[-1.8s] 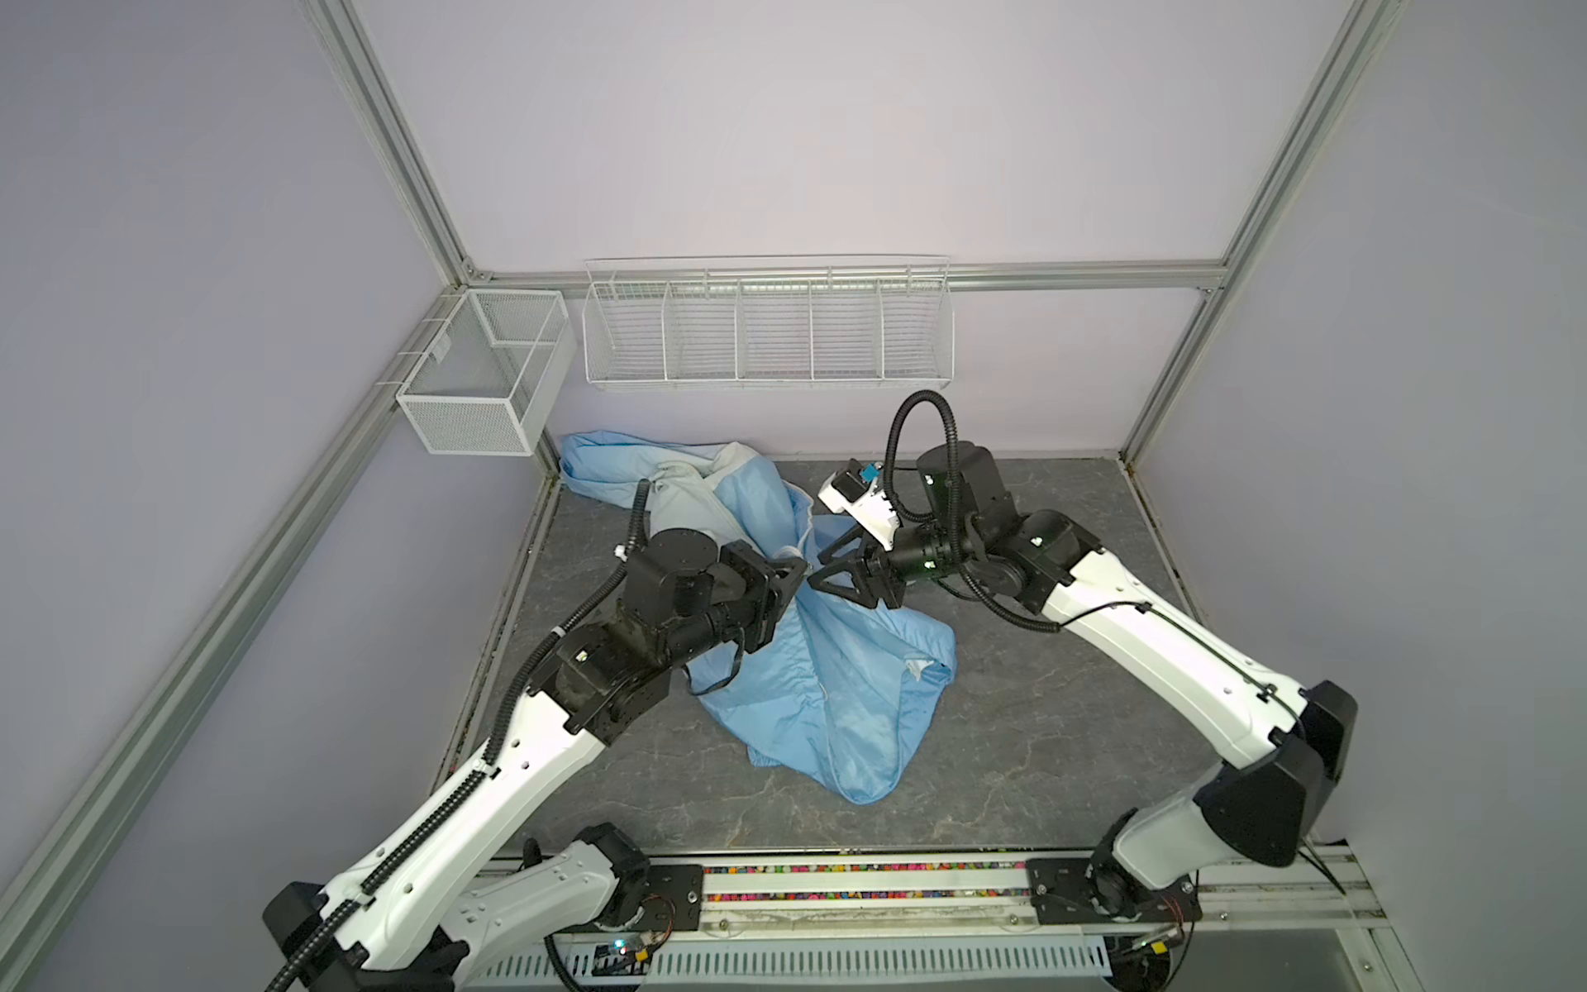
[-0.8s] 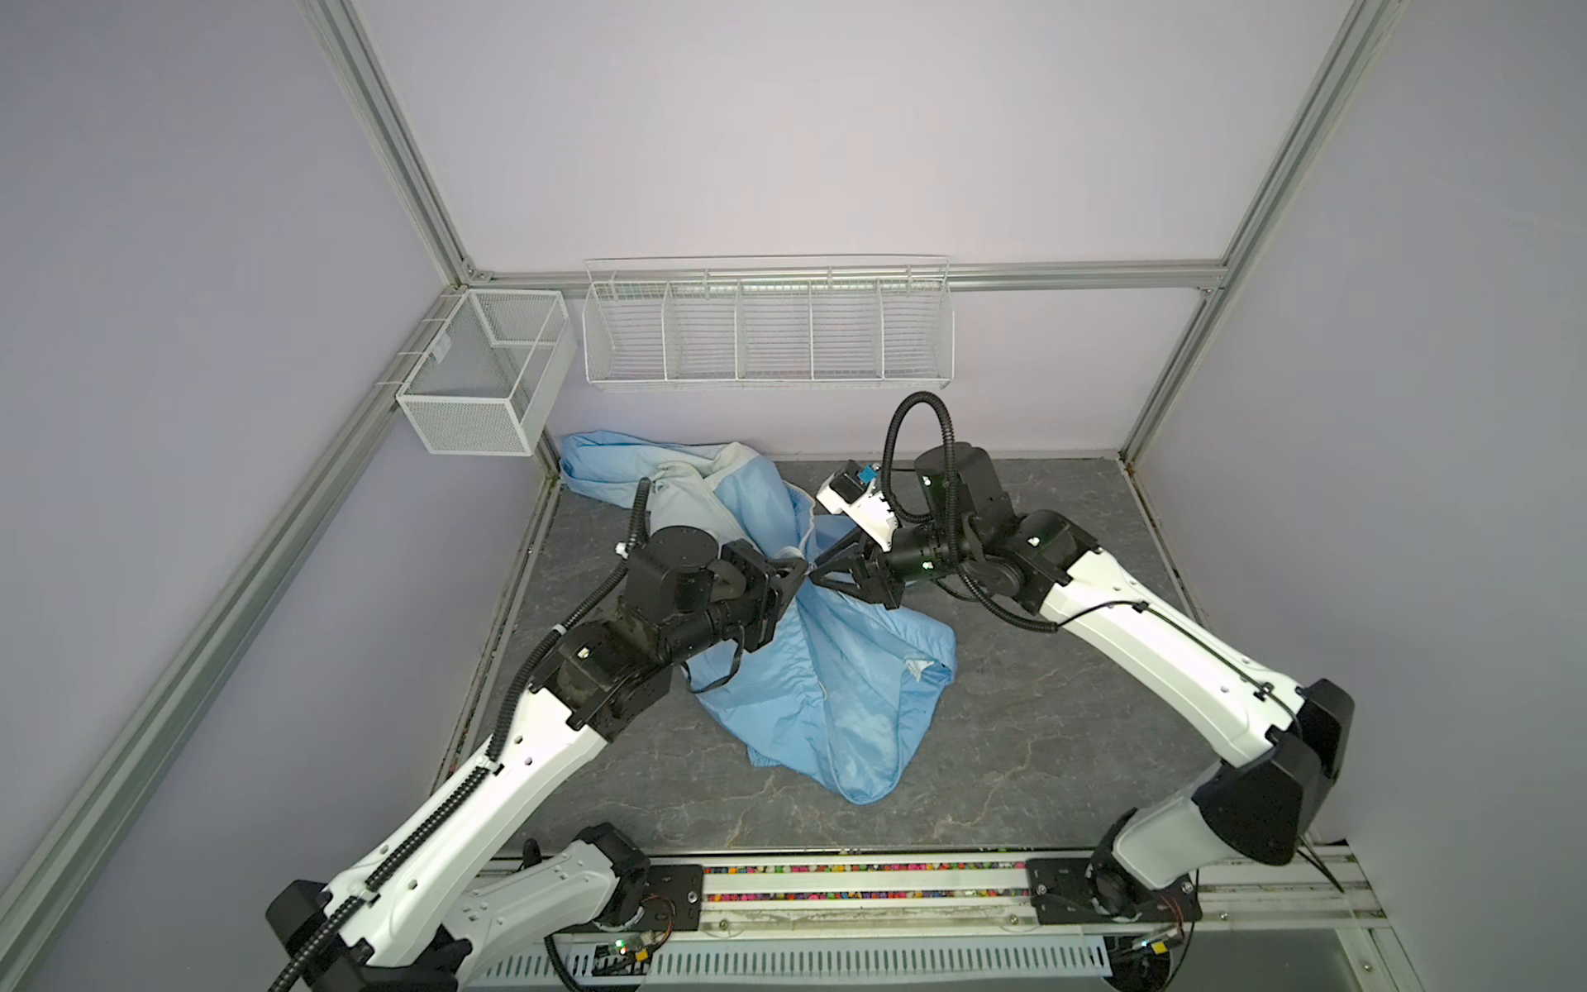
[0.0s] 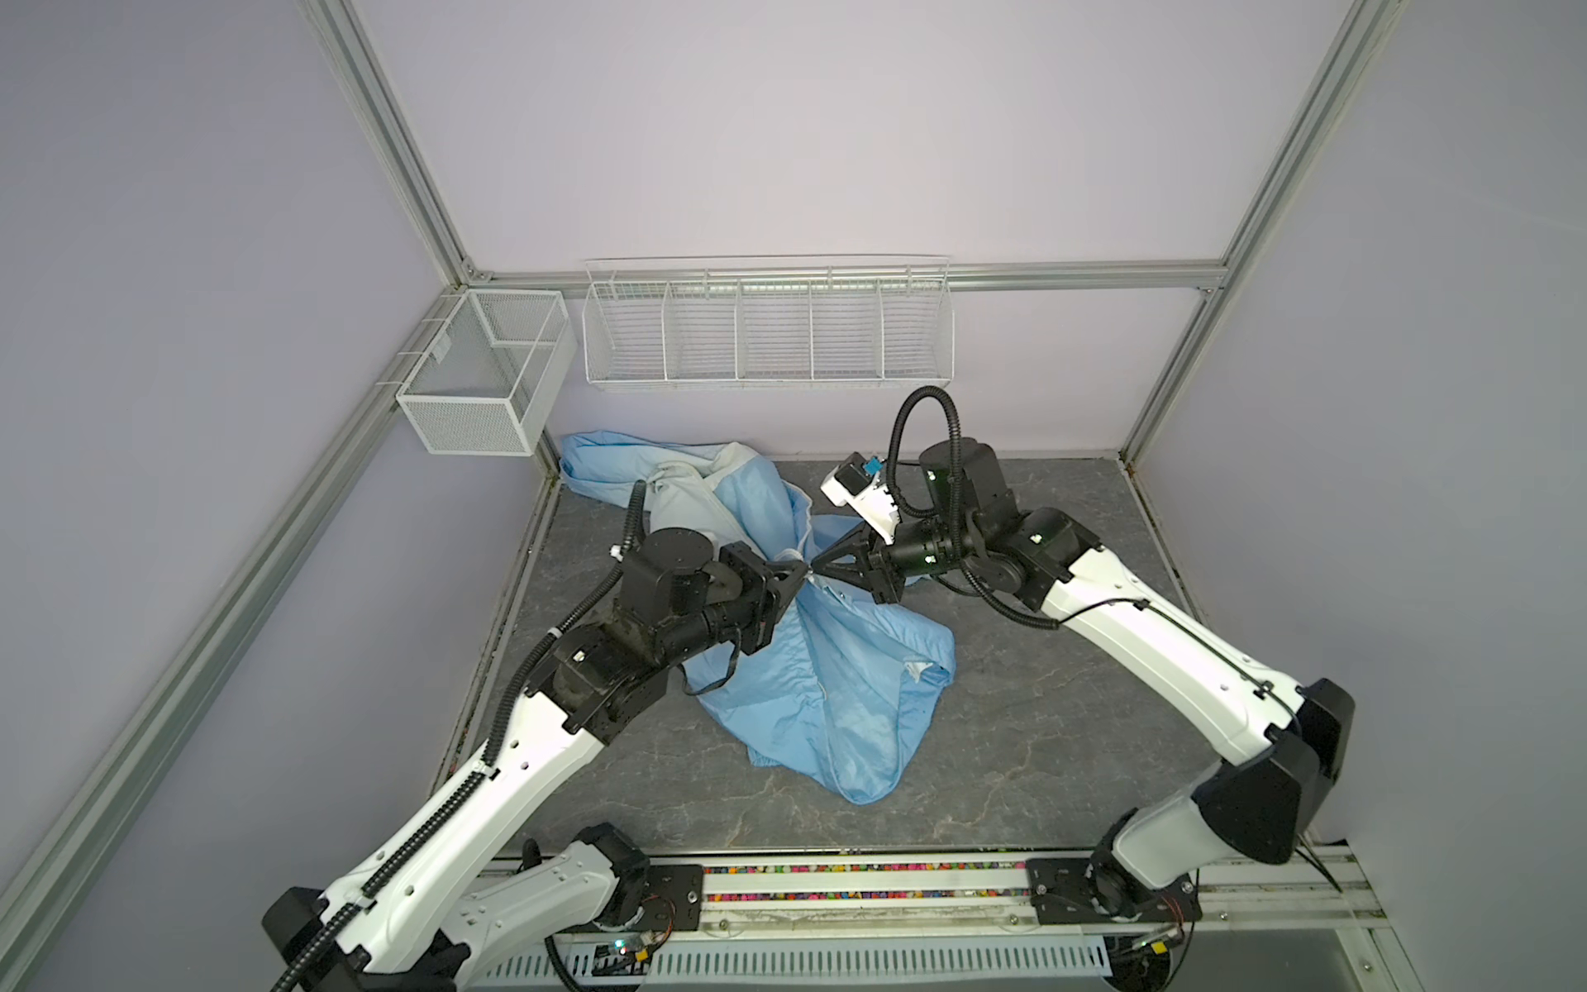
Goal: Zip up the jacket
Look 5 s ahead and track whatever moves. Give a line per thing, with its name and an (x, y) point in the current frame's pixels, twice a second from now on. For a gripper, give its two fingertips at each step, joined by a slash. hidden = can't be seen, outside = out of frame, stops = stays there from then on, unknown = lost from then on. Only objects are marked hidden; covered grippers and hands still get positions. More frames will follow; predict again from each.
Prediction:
robot's left gripper: (804, 571)/(804, 570) (804, 572)/(805, 571) (808, 571)/(809, 569) (810, 572)/(810, 571) (810, 577)/(810, 576) (801, 603)/(809, 563) (812, 607)/(821, 573) (814, 590)/(817, 579) (811, 597)/(811, 595) stops

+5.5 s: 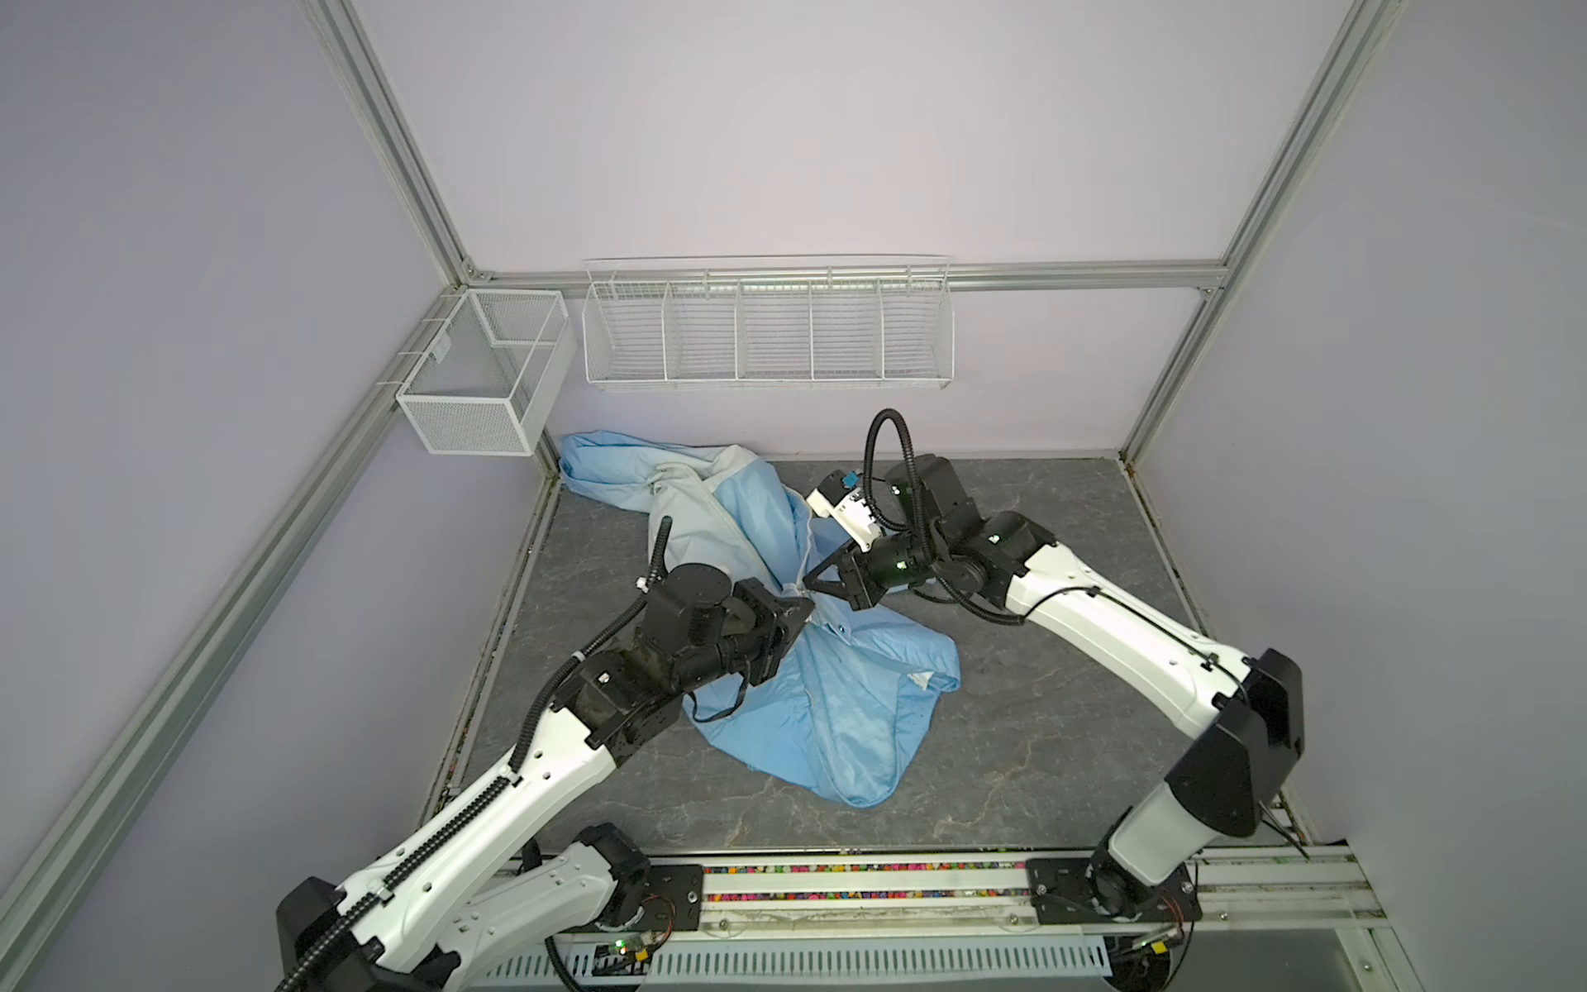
light blue jacket: (786, 622) (786, 622) (786, 622) (784, 621) (771, 621) (743, 622) (723, 621) (721, 620) (712, 622) (697, 625) (697, 627)
robot's left gripper: (811, 609)/(811, 608) (811, 608)/(811, 607) (814, 612)/(815, 610) (802, 596)/(802, 595) (792, 569)/(792, 568) (746, 557)/(746, 556) (695, 554)/(695, 553) (695, 543)/(696, 542) (682, 531)/(682, 530) (677, 535)/(678, 534) (677, 566)/(677, 565)
robot's right gripper: (806, 582)/(807, 581) (810, 560)/(812, 559) (824, 540)/(826, 539) (903, 582)/(917, 586) (880, 646)/(894, 653) (772, 642)/(791, 653) (866, 540)/(891, 557) (854, 561)/(878, 574) (850, 606)/(855, 608) (836, 563)/(863, 576) (777, 521)/(797, 545)

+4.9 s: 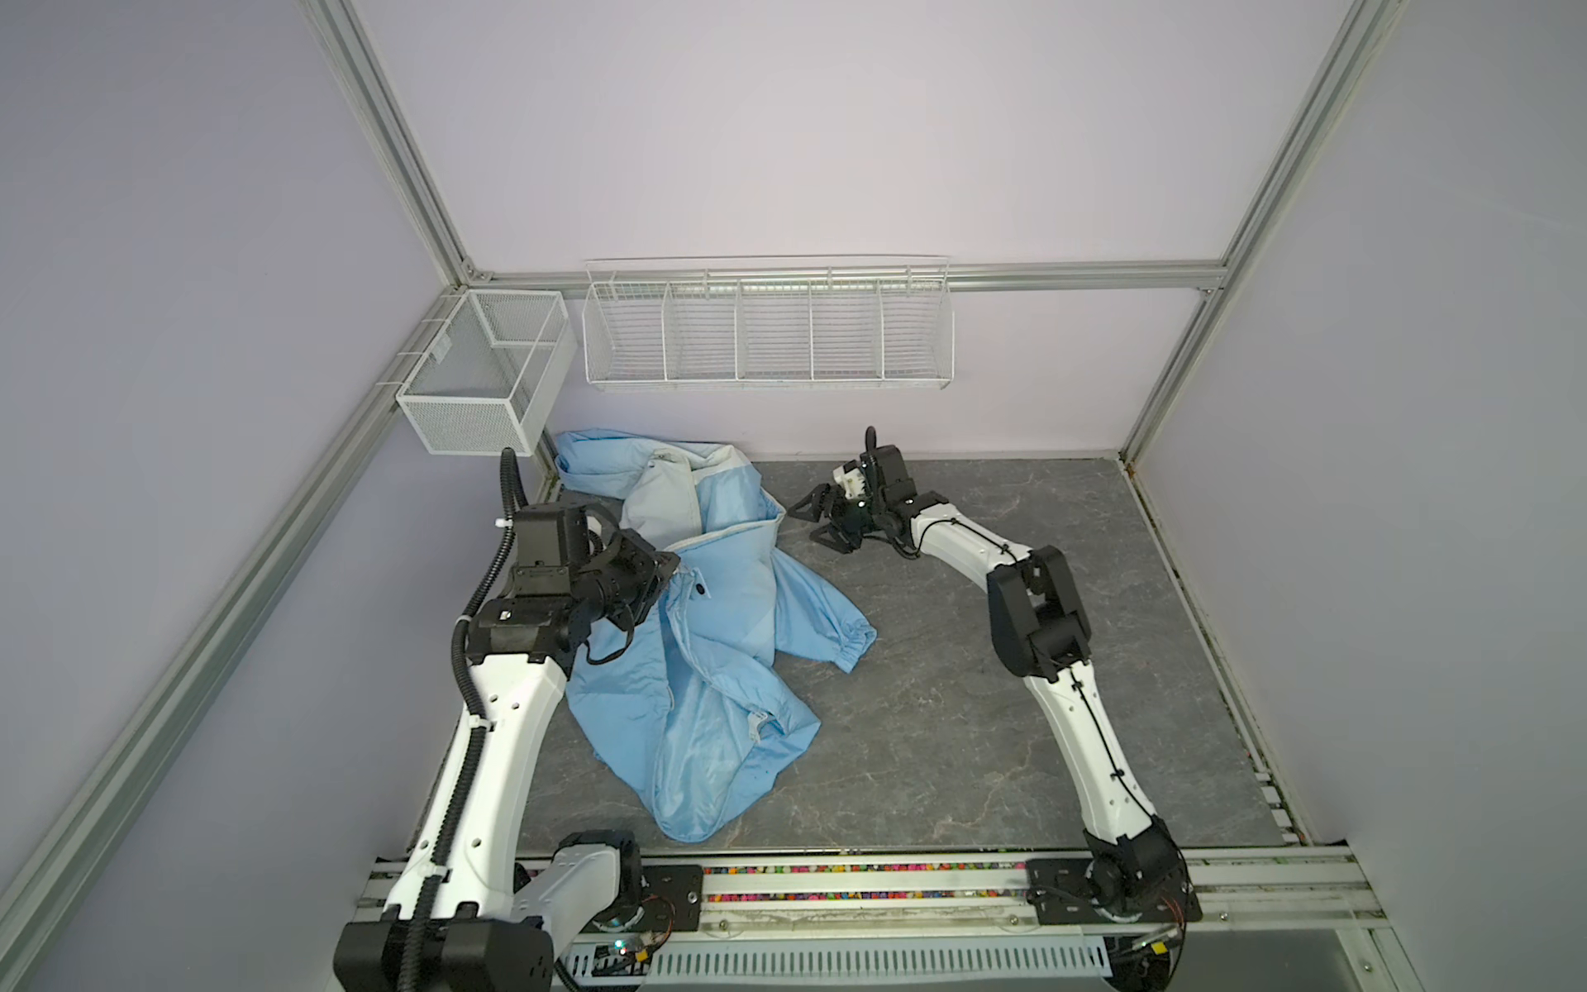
light blue jacket: (697, 627) (699, 627) (725, 622) (837, 599) (949, 596) (933, 612) (895, 622) (858, 630) (858, 630) (858, 630) (875, 627)
robot's left gripper: (675, 561)/(676, 560) (680, 571)/(680, 570) (682, 576)/(683, 574) (781, 494)/(782, 493) (854, 496)/(855, 495) (811, 568)/(811, 567) (784, 634)/(785, 633) (708, 620)/(709, 620) stops
robot's right gripper: (789, 511)/(809, 534) (750, 508)/(763, 533) (803, 514)/(804, 515) (975, 508)/(976, 510) (1068, 553)/(1074, 563) (1026, 533)/(1059, 558) (1026, 539)/(1064, 566) (1074, 532)/(1101, 558) (1056, 567)/(1079, 595) (1056, 580)/(1058, 582) (1121, 525)/(1122, 527)

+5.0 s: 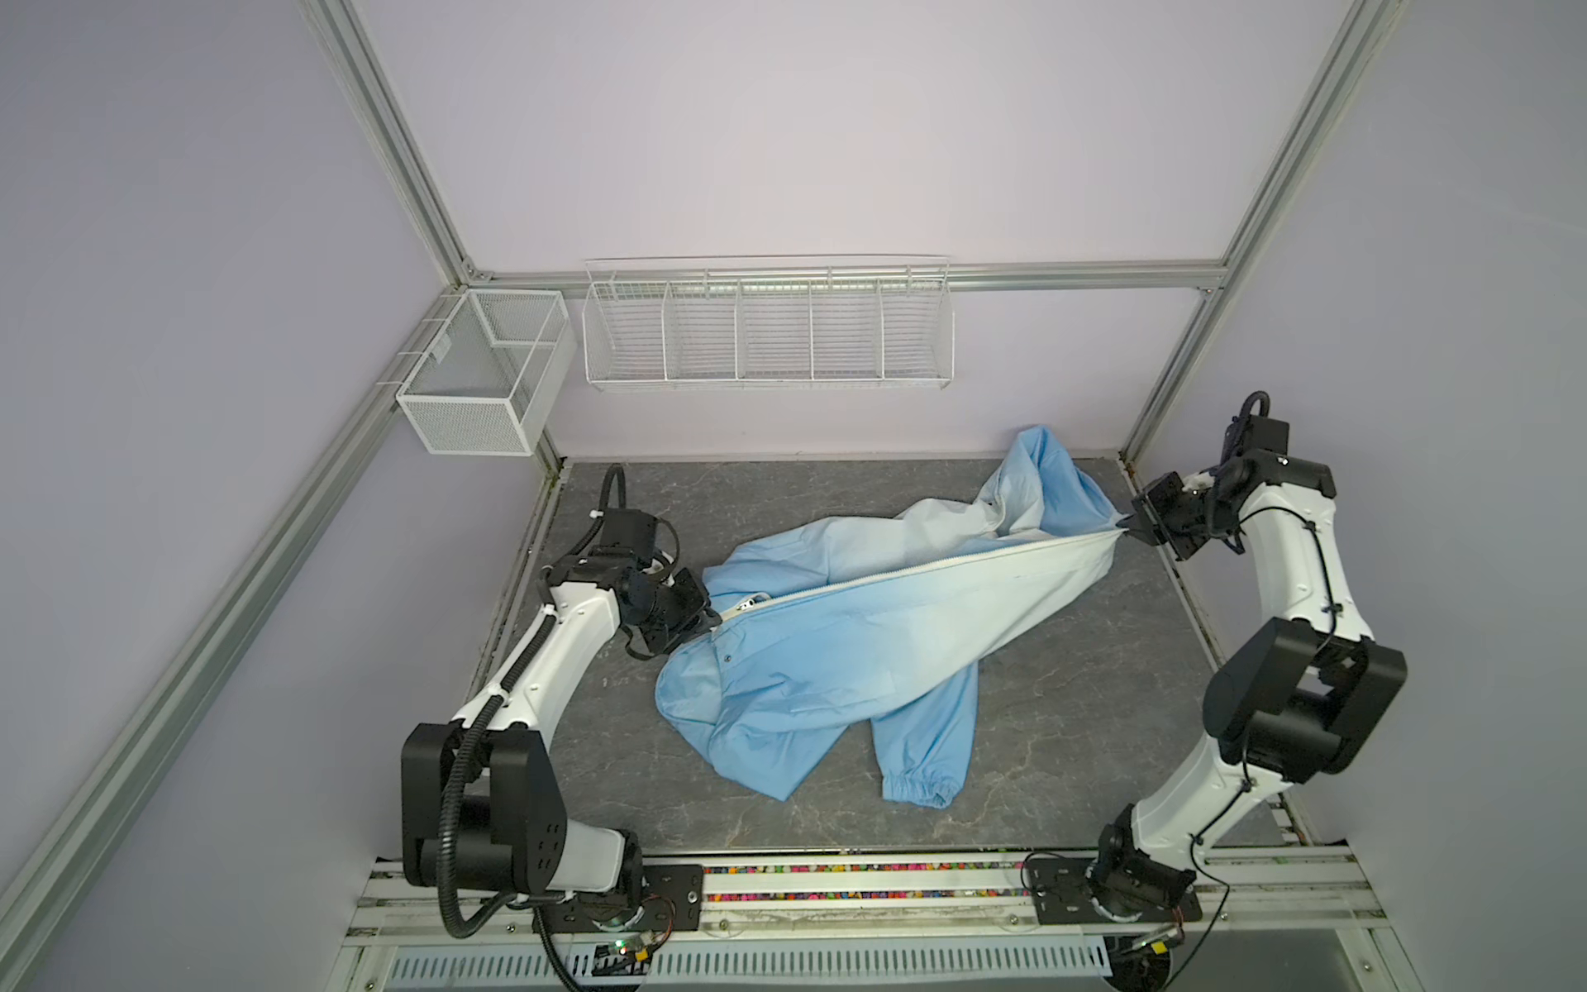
robot's left gripper: (716, 623)/(717, 622) (709, 634)/(709, 633) (708, 643)/(709, 642) (708, 644)/(709, 643) (709, 645)/(710, 644) (709, 647)/(709, 646) (708, 651)/(709, 650) (710, 650)/(711, 649) (708, 651)/(709, 651) (710, 650)/(711, 649) (708, 664)/(732, 635)
robot's right gripper: (1121, 525)/(1122, 527) (1046, 477)/(1050, 482) (1018, 518)/(1040, 542) (987, 469)/(1011, 488) (980, 487)/(1004, 501) (979, 503)/(994, 512) (985, 476)/(987, 477) (1015, 433)/(1017, 435) (1016, 498)/(1017, 500) (1023, 499)/(1036, 518) (1022, 457)/(1042, 481)

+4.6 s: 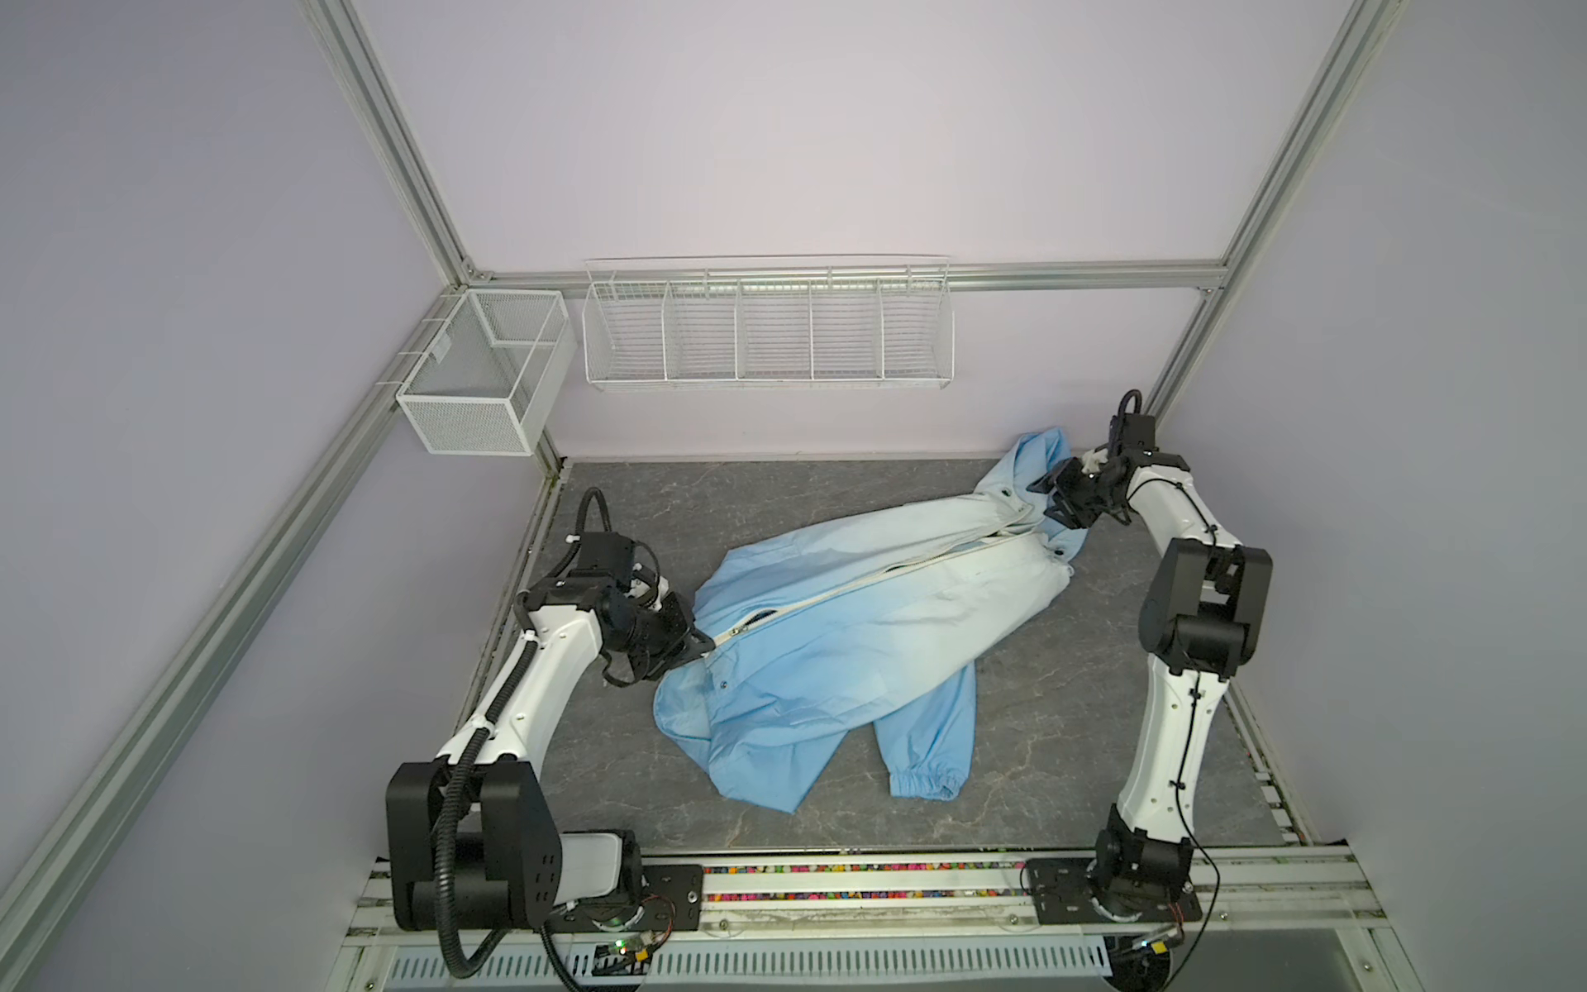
robot's left gripper: (711, 647)/(712, 647) (711, 657)/(738, 630) (718, 633)/(732, 623) (751, 612)/(752, 611) stops
robot's right gripper: (1029, 488)/(1045, 510) (1005, 457)/(1026, 481) (877, 498)/(903, 511) (766, 584)/(789, 583) (764, 580)/(784, 585) (760, 579)/(777, 587) (768, 595)/(783, 602) stops

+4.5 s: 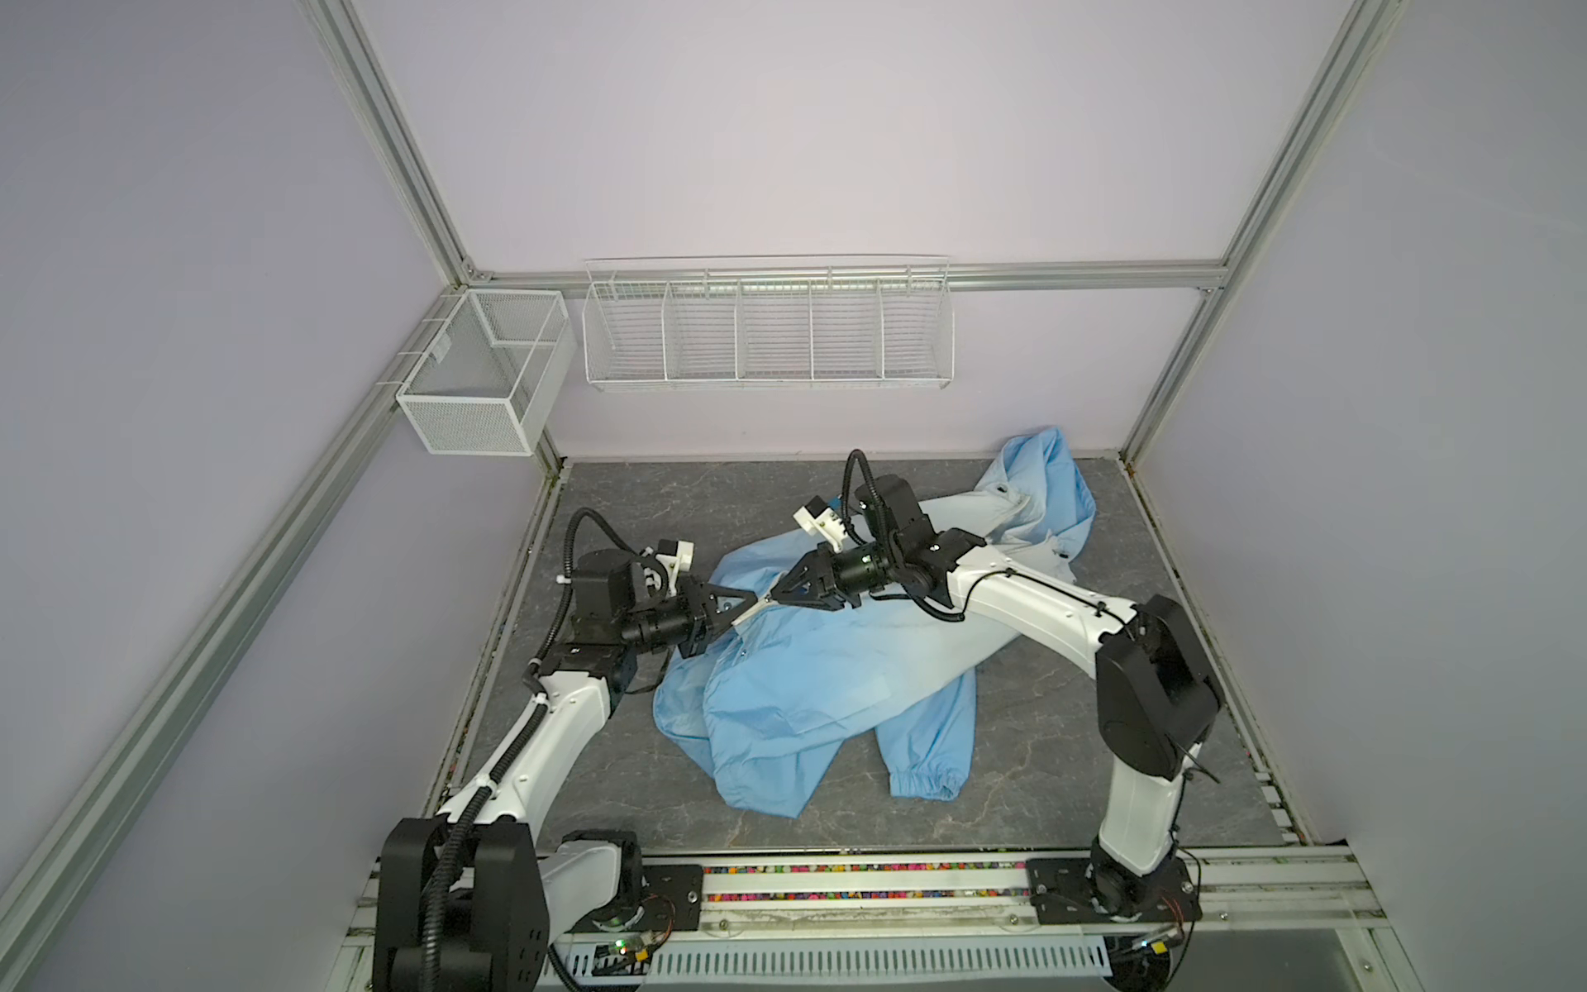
light blue jacket: (865, 622) (865, 622) (865, 622) (865, 622) (865, 622) (864, 624) (862, 625) (860, 622) (860, 622) (858, 620) (835, 594)
robot's left gripper: (753, 601)/(754, 600) (753, 603)/(754, 602) (753, 603)/(753, 602) (753, 603)/(753, 602) (750, 605)/(750, 604) (738, 604)/(739, 603) (725, 573)/(726, 572) (727, 559)/(728, 558) (720, 545)/(720, 544) (709, 537)/(710, 536) (712, 425)/(713, 424)
robot's right gripper: (771, 596)/(777, 599) (768, 596)/(774, 599) (770, 600)/(776, 603) (774, 599)/(775, 600) (805, 595)/(806, 596) (820, 589)/(822, 589) (825, 577)/(827, 578) (834, 562)/(836, 563) (855, 554)/(857, 554) (862, 544)/(864, 545) (877, 487)/(878, 488)

